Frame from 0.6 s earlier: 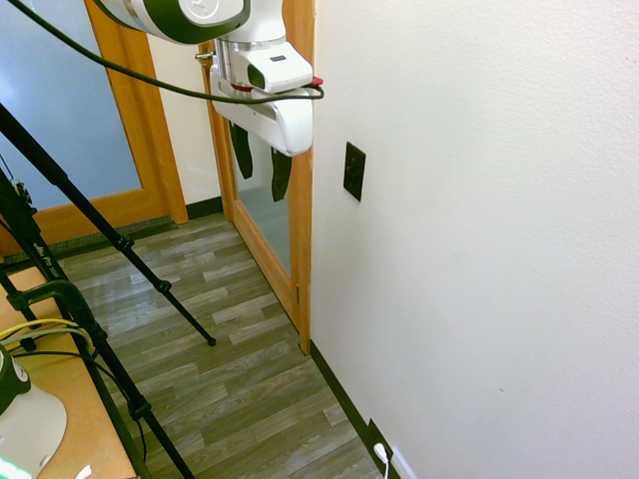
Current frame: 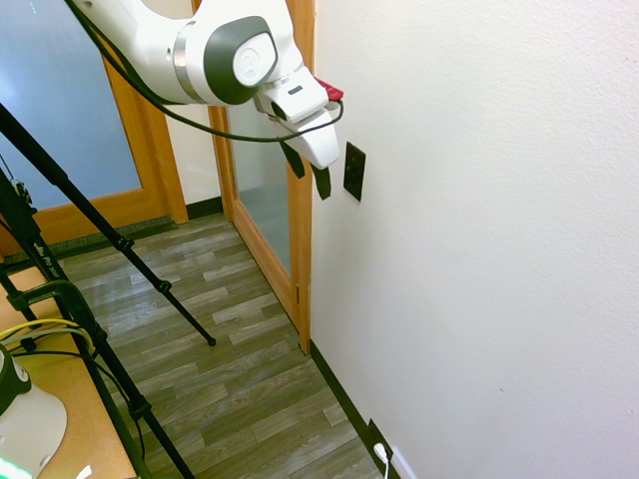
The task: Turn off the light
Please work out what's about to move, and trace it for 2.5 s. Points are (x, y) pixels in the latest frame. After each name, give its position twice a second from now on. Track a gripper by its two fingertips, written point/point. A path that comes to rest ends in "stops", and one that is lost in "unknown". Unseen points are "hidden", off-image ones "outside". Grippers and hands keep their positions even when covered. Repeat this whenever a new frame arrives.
robot gripper: (301, 177)/(324, 198) (321, 160)/(344, 178) (330, 154)/(352, 171) (335, 155)/(355, 170) (339, 157)/(358, 170) (343, 159)/(360, 170)

